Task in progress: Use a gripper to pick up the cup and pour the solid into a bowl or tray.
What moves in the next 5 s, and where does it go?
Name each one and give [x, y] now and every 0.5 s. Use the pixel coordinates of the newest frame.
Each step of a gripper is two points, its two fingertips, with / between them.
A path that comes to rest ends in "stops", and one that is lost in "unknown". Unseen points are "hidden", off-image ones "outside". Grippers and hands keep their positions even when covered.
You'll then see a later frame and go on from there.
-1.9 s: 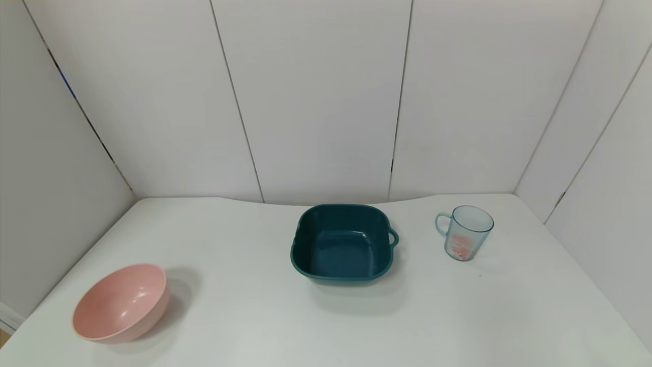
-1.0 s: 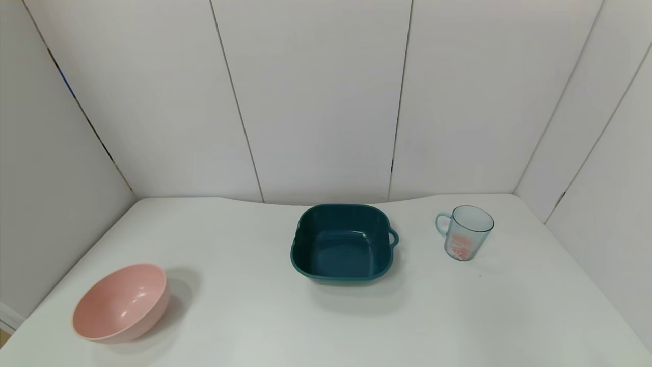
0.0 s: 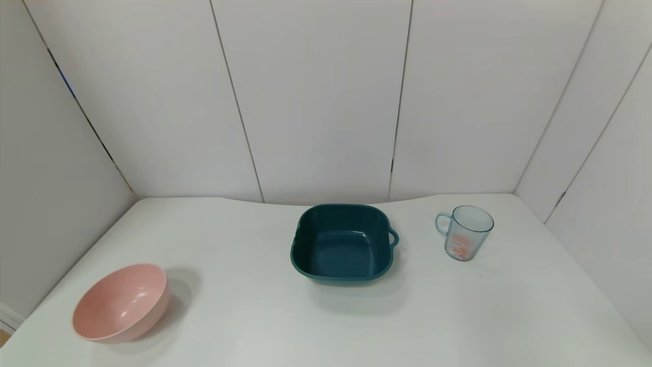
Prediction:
robot's right gripper: outside [573, 259]/[628, 245] [509, 262]/[552, 252] [475, 265]/[511, 256] [463, 263]/[494, 252] [463, 256]/[489, 245] [457, 247]/[482, 235] [452, 244]/[477, 233] [451, 245]/[475, 233] [456, 243]/[475, 234] [455, 237]/[475, 228]

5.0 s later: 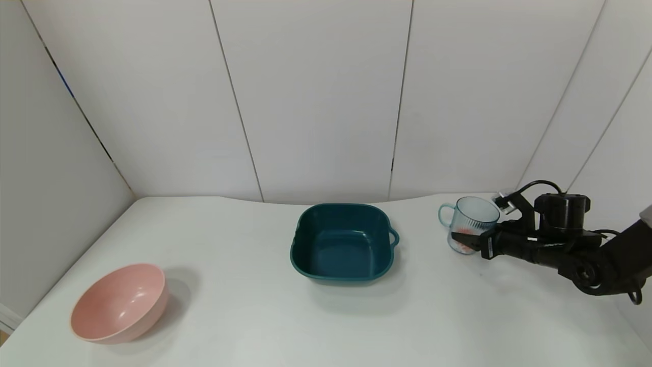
clear blue cup: [472, 224] [465, 199] [447, 183] [428, 178] [411, 188] [401, 188] [399, 193] [398, 188] stops
orange and white beads: [465, 240] [461, 214] [448, 198] [434, 191] [422, 195] hidden hidden [411, 191] [407, 194] [376, 224] [345, 254]
robot's right gripper: [455, 237]/[475, 228] [448, 210]/[476, 203] [434, 197]/[464, 185] [422, 197]/[449, 177] [407, 209]/[430, 183] [408, 207]/[423, 176] [398, 208]/[407, 176] [401, 208]/[402, 175] [402, 200]/[398, 168] [401, 205]/[391, 175] [402, 201]/[388, 172]

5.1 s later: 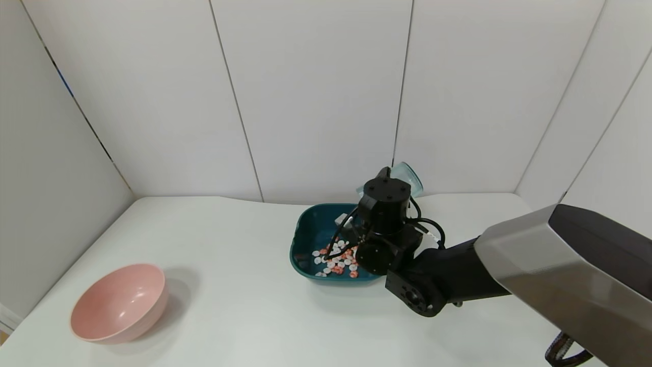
clear blue cup: [393, 188] [392, 186] [400, 181] [408, 177] [416, 176] [424, 179] [432, 176] [438, 180] [446, 186] [453, 197] [448, 209]
robot's right gripper: [402, 201]/[387, 173] [402, 199]/[385, 171] [404, 196]/[388, 168] [411, 190]/[405, 160] [418, 190]/[424, 161] [420, 208]/[428, 178] [428, 199]/[450, 172] [425, 198]/[457, 183] [430, 201]/[463, 193] [435, 208]/[467, 205] [432, 218]/[463, 217]

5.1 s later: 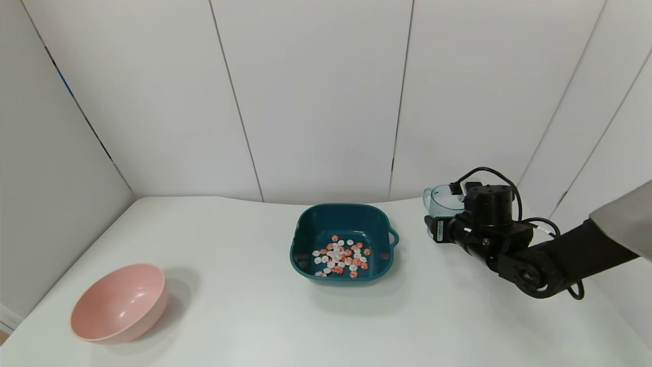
clear blue cup: [446, 212] [440, 219] stops
robot's right gripper: [430, 220]/[460, 220] [423, 226]/[451, 226] [419, 228]/[450, 229] [418, 228]/[453, 228] [427, 235]/[464, 232] [443, 235]/[481, 225] [490, 235]/[537, 224] [579, 256]/[639, 246] outside outside outside

